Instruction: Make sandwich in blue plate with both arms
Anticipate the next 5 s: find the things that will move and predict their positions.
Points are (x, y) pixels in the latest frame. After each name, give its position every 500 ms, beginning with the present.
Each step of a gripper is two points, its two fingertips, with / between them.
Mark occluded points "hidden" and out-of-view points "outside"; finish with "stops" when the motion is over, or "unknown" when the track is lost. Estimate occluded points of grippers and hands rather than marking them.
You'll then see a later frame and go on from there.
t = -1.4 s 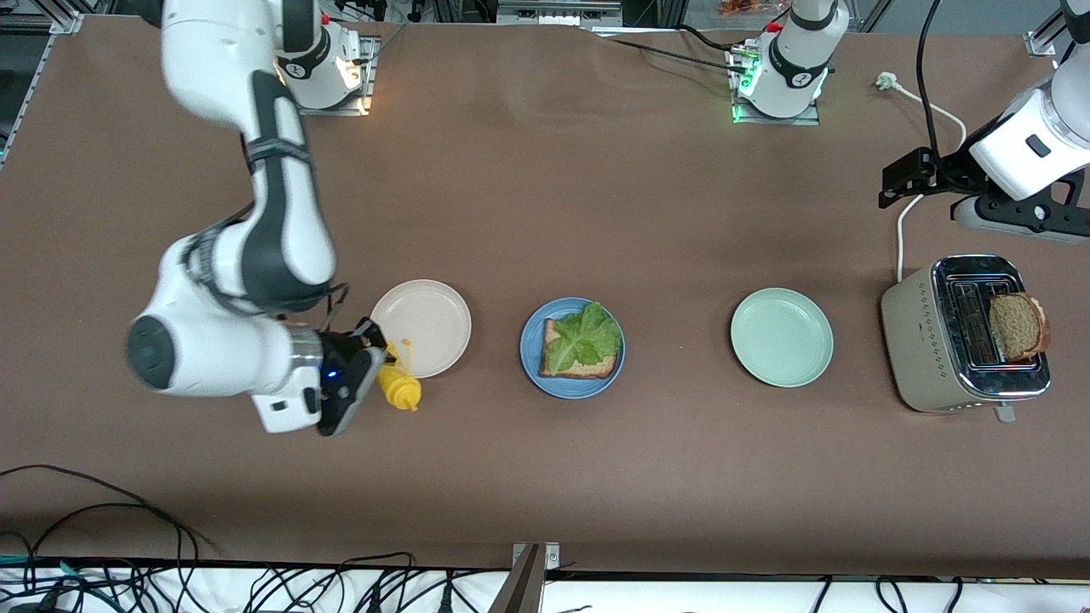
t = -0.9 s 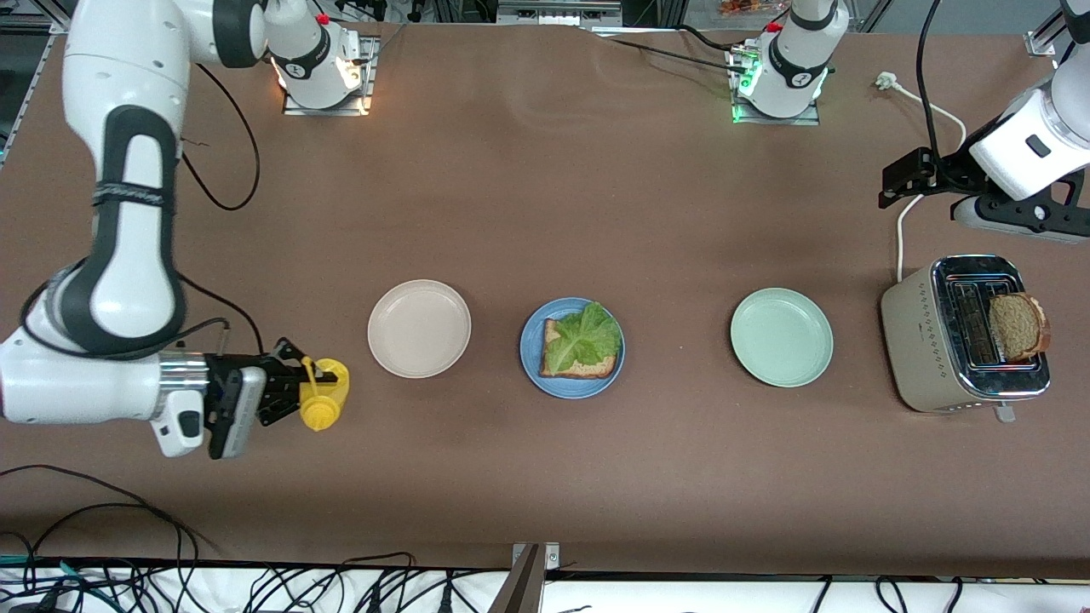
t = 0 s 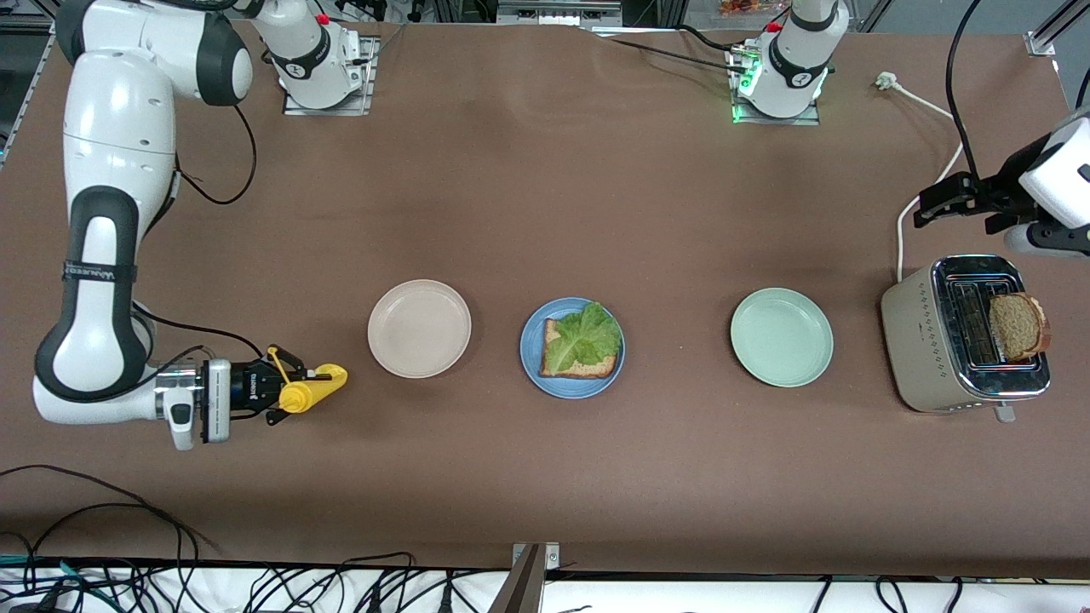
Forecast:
yellow mustard bottle: (310, 388) (317, 387) (319, 388) (323, 385) (325, 371) stops
slice of toasted bread: (1017, 327) (1017, 327) (1017, 327) (1017, 327) (1017, 327) (1015, 323) (1015, 317) (1023, 308) (996, 303) (853, 294) (687, 274)
robot's left gripper: (918, 220)/(983, 226) (942, 282)/(1008, 284) (1003, 323)/(1067, 322) (1027, 333)/(1085, 329) (1028, 332)/(1069, 329) (1018, 327)/(1037, 326) (1018, 319)/(1026, 318) (1049, 298)/(1055, 298) (1030, 291)/(1037, 292) (877, 284)/(883, 287) (710, 272)/(714, 275)
robot's right gripper: (331, 384)/(331, 378) (340, 385)/(340, 378) (337, 389)/(338, 383) (341, 390)/(342, 382) (336, 404)/(338, 368) (289, 403)/(292, 358) (196, 380)/(210, 332) (146, 341)/(181, 304) (127, 305)/(182, 286) (110, 277)/(172, 266) (85, 258)/(151, 248)

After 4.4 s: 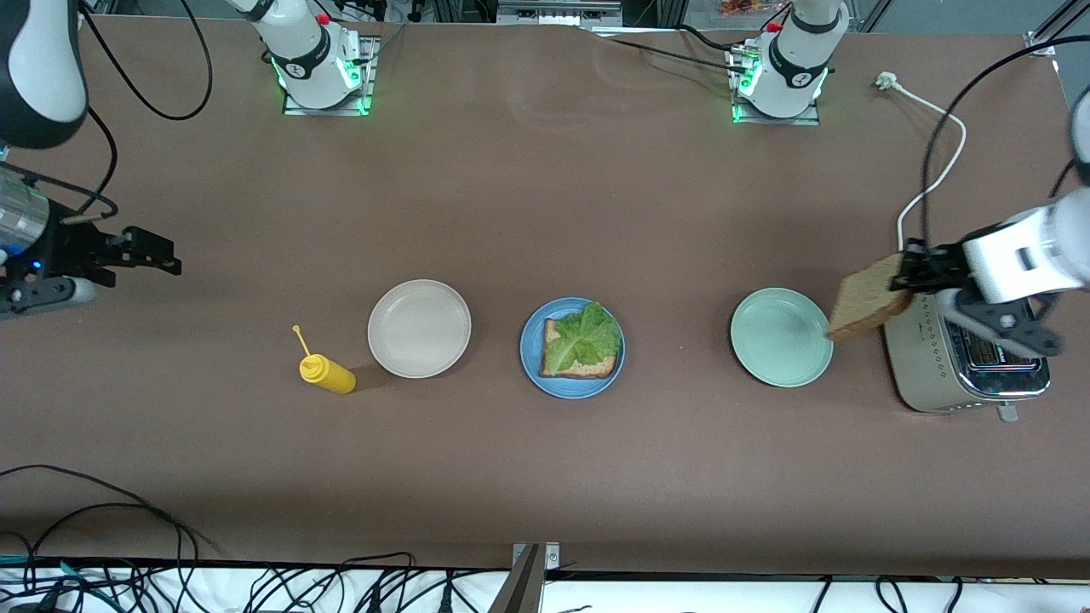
slice of toasted bread: (870, 296) (705, 276) (606, 299) (583, 316) (579, 330) (575, 345) stops
robot's left gripper: (896, 284)/(902, 287) (725, 273)/(729, 276) (620, 290)/(623, 292) (598, 321)/(601, 323) (596, 336)/(598, 338) (597, 344)/(610, 356) (622, 359)/(646, 380) (655, 351)/(689, 376) (733, 322)/(780, 348) (792, 280)/(855, 301) (844, 216)/(914, 232)
robot's right gripper: (115, 281)/(175, 270) (87, 258)/(153, 248) (63, 251)/(130, 244) (71, 250)/(137, 246) (74, 251)/(139, 248) (78, 250)/(147, 246) (78, 250)/(147, 246) (78, 250)/(147, 246) (74, 252)/(144, 249) (69, 251)/(139, 250) (66, 248)/(136, 252)

